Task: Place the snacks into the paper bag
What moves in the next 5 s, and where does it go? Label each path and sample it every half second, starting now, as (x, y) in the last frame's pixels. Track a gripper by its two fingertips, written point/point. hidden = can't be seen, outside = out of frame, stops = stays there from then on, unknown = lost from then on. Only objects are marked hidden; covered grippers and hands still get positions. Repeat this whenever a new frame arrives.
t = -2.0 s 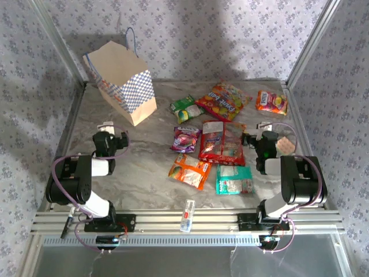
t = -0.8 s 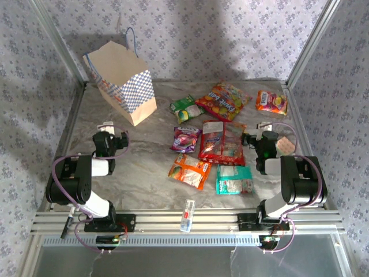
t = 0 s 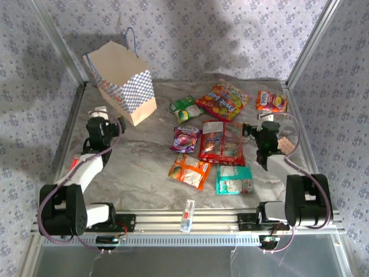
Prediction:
blue checkered paper bag: (121, 82) (121, 82) (121, 82) (121, 82) (121, 82) (122, 82) (123, 84) (132, 91) (139, 104) (141, 116) (138, 122)
robot's left gripper: (98, 122)/(118, 118) (91, 109)/(111, 100) (87, 97)/(104, 86) (98, 86)/(114, 77) (101, 82)/(115, 73) (108, 87)/(119, 81) (114, 88)/(116, 87) (116, 92)/(116, 91) (118, 106)/(118, 106) (119, 119)/(119, 118) (115, 130)/(120, 128)
robot's right gripper: (248, 124)/(269, 125) (244, 119)/(266, 119) (238, 116)/(260, 115) (239, 113)/(261, 111) (244, 112)/(268, 111) (245, 114)/(269, 114) (245, 115)/(268, 115) (241, 116)/(265, 116) (240, 121)/(263, 121) (239, 123)/(262, 124) (237, 125)/(259, 125)

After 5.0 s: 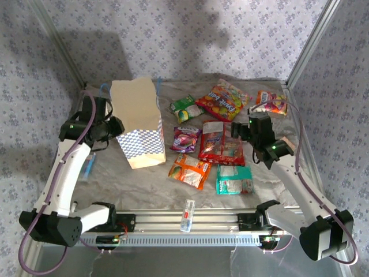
robot's left gripper: (115, 130)/(120, 128) (109, 132)/(122, 127) (103, 125)/(117, 119) (104, 124)/(116, 120) (103, 123)/(117, 120) (101, 121)/(116, 118) (99, 115)/(113, 111) (102, 110)/(115, 106) stops
robot's right gripper: (237, 125)/(259, 125) (236, 125)/(259, 125) (236, 125)/(258, 126) (242, 124)/(265, 126) (258, 119)/(279, 125) (270, 114)/(289, 122) (277, 108)/(296, 118) (278, 105)/(295, 115) (277, 101)/(292, 110) (273, 99)/(289, 107) (270, 102)/(285, 110)

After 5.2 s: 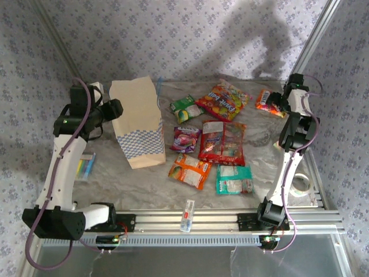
orange Fox's Fruits candy packet: (272, 103) (266, 109) (262, 115) (263, 117) (262, 116) (260, 115) (259, 113) (259, 113) (258, 115) (254, 118) (248, 114)
robot's right gripper: (269, 104)/(283, 111) (263, 115)/(273, 119) (258, 130)/(266, 133) (270, 120)/(285, 128) (266, 120)/(280, 129) (263, 113)/(274, 121) (265, 114)/(271, 119) (266, 116)/(270, 119) (266, 118)/(269, 120) (262, 120)/(264, 122) (261, 115)/(262, 115)

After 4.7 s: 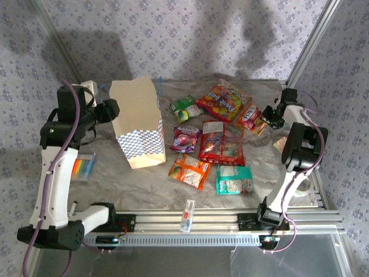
orange Fox's Fruits candy packet: (253, 119) (245, 111) (238, 103) (232, 97) (224, 93) (204, 91) (182, 91) (157, 90) (139, 94) (135, 98) (136, 100)
robot's left gripper: (100, 110)/(115, 106) (101, 108)/(112, 104) (104, 113)/(115, 108) (111, 115)/(117, 113) (116, 116)/(120, 114) (118, 114)/(122, 113) (118, 113)/(123, 112) (116, 113)/(122, 111) (115, 115)/(121, 113) (115, 116)/(121, 113) (112, 117)/(119, 115)
robot's right gripper: (262, 120)/(263, 121) (259, 114)/(261, 114) (248, 109)/(249, 109) (245, 96)/(247, 96) (236, 94)/(238, 94) (218, 91)/(220, 91) (193, 87)/(194, 86) (166, 88)/(167, 87) (152, 88)/(153, 88) (147, 90)/(148, 89) (146, 94)/(148, 93)

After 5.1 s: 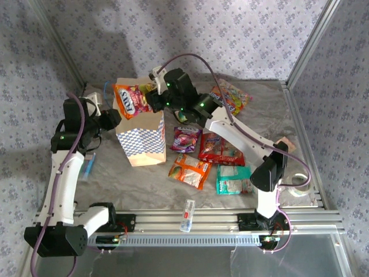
orange Fox's Fruits candy packet: (137, 100) (136, 107) (138, 114) (145, 127) (148, 132) stops
robot's left gripper: (112, 117)/(118, 115) (112, 119)/(118, 116) (112, 120)/(118, 117) (112, 120)/(119, 117) (112, 120)/(119, 117) (112, 117)/(119, 114) (112, 116)/(119, 112) (118, 115)/(126, 111) stops
robot's right gripper: (147, 95)/(148, 94) (145, 101)/(146, 100) (144, 107)/(149, 105) (142, 107)/(149, 104) (145, 106)/(152, 103) (164, 111)/(173, 107) (192, 111)/(203, 108) (210, 128)/(222, 128) (229, 141)/(241, 146) (234, 155)/(248, 163) (236, 172)/(250, 182)

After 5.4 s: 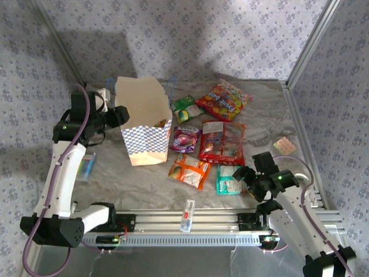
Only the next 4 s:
teal snack packet: (235, 179) (234, 179) (234, 177) (233, 176) (234, 176) (235, 176) (237, 176) (240, 173) (241, 167)
robot's right gripper: (236, 178)/(250, 192) (235, 181)/(249, 195) (233, 177)/(247, 191) (233, 176)/(246, 189) (238, 180)/(244, 186) (241, 181)/(243, 183) (243, 181)/(245, 182) (247, 176)/(248, 177) (249, 167)/(250, 167)

